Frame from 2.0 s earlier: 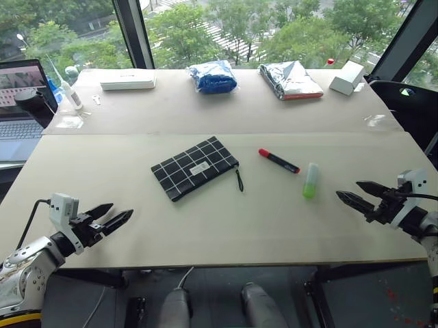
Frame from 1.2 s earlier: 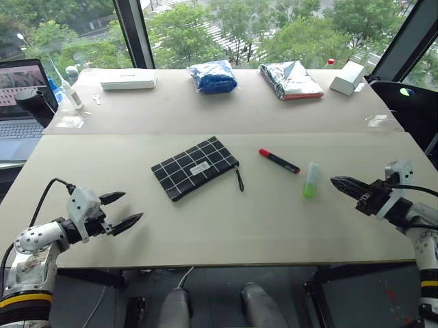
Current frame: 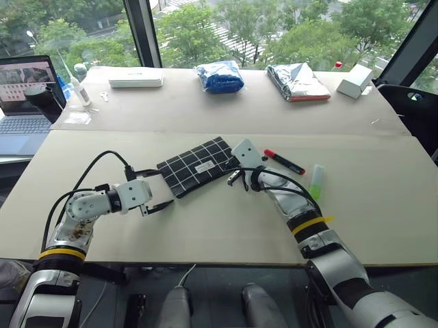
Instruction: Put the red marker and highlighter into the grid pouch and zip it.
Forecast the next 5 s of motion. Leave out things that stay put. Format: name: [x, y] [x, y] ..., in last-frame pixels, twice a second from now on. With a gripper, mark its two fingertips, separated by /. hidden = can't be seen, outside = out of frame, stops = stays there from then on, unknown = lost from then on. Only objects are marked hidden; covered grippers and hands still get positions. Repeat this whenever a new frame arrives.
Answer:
black grid pouch: [201, 167] [201, 167] [200, 165] [199, 161] [201, 159] [203, 158] [206, 156] [207, 156] [208, 156] [211, 155] [214, 155]
left gripper: [164, 172]/[174, 200] [174, 168]/[185, 196] [182, 171]/[188, 189] [187, 177]/[189, 182] [189, 177]/[190, 180] [191, 175]/[191, 178] [192, 173]/[193, 176] [193, 172]/[193, 176] [193, 172]/[194, 175] [194, 171]/[195, 174] [196, 170]/[197, 173]
right gripper: [225, 167]/[227, 164] [224, 177]/[227, 172] [226, 176]/[229, 170] [229, 174]/[231, 168] [229, 166]/[236, 159] [233, 164]/[244, 158] [237, 163]/[251, 156] [224, 169]/[232, 164] [209, 172]/[211, 170] [192, 182]/[194, 179] [231, 216]/[237, 198]

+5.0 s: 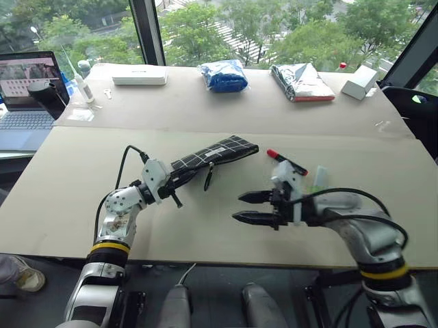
black grid pouch: [214, 155] [224, 158] [229, 158] [227, 157] [227, 158] [222, 161] [222, 163] [225, 167] [221, 169] [223, 164] [226, 162]
green highlighter with translucent cap: [320, 184] [321, 184] [320, 184] [318, 181] [315, 178] [290, 168] [270, 174] [265, 177] [266, 177] [272, 178] [274, 172]
left gripper: [196, 170]/[197, 173] [203, 171]/[204, 174] [207, 171]/[208, 174] [205, 170]/[206, 173] [205, 168]/[205, 171] [199, 172]/[200, 174] [198, 175]/[199, 178] [201, 180]/[202, 182] [201, 188]/[201, 191] [201, 177]/[201, 180] [203, 179]/[204, 182]
right gripper: [231, 216]/[237, 198] [297, 178]/[316, 174] [308, 181]/[324, 177] [309, 187]/[322, 184] [313, 184]/[323, 183] [291, 178]/[300, 168] [273, 182]/[278, 169] [268, 185]/[272, 172] [268, 184]/[272, 172] [275, 186]/[280, 172] [277, 180]/[282, 167]

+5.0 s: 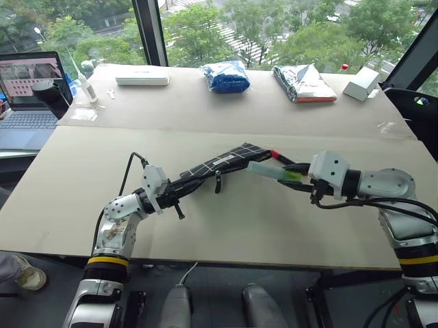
black grid pouch: [226, 162] [228, 168] [227, 169] [217, 162] [220, 164] [222, 167] [223, 169] [229, 176] stops
green highlighter with translucent cap: [274, 172] [278, 173] [249, 176] [234, 172] hidden hidden hidden hidden hidden hidden hidden
left gripper: [203, 179]/[204, 182] [205, 180]/[205, 182] [207, 182]/[208, 184] [208, 181]/[209, 183] [209, 183]/[209, 185] [210, 186]/[210, 189] [211, 190]/[211, 193] stops
right gripper: [277, 180]/[282, 167] [281, 181]/[285, 167] [243, 182]/[246, 169] [231, 178]/[234, 165] [239, 175]/[242, 157] [243, 176]/[247, 152] [248, 176]/[252, 148] [283, 141]/[299, 124] [279, 163]/[294, 150] [283, 169]/[291, 163] [288, 169]/[293, 161]

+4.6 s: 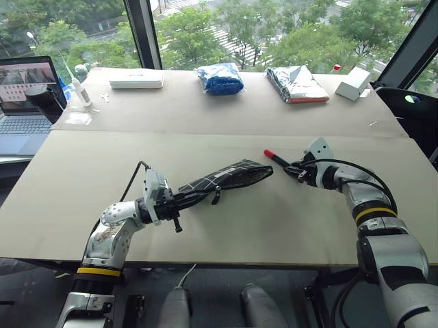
black marker with red cap: [284, 163] [284, 161] [284, 164] [282, 176] [281, 174] [284, 181] [285, 178] hidden hidden hidden hidden
right gripper: [283, 169]/[290, 163] [289, 169]/[294, 161] [293, 172]/[296, 162] [291, 182]/[294, 172] [291, 181]/[294, 171] [295, 188]/[297, 178] [275, 185]/[278, 175] [228, 189]/[229, 178] [231, 191]/[240, 163] [283, 208]/[284, 185] [228, 210]/[236, 192]

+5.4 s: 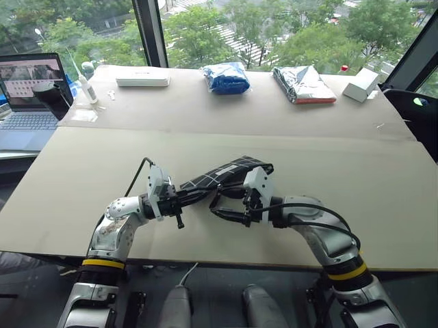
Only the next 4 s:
black grid pouch: [228, 175] [229, 174] [230, 174] [233, 174] [237, 177] [242, 180] [246, 180] stops
left gripper: [211, 190]/[211, 193] [213, 187]/[214, 190] [213, 187]/[214, 190] [214, 188]/[215, 191] [215, 189]/[216, 192] [219, 190]/[219, 194] [224, 181]/[224, 192] [194, 177]/[201, 201] [157, 188]/[174, 201]
right gripper: [210, 210]/[218, 191] [215, 196]/[216, 193] [248, 185]/[249, 182] [286, 179]/[288, 173] [303, 192]/[310, 182] [312, 203]/[322, 189] [303, 219]/[312, 204] [305, 205]/[315, 192] [311, 189]/[320, 180]

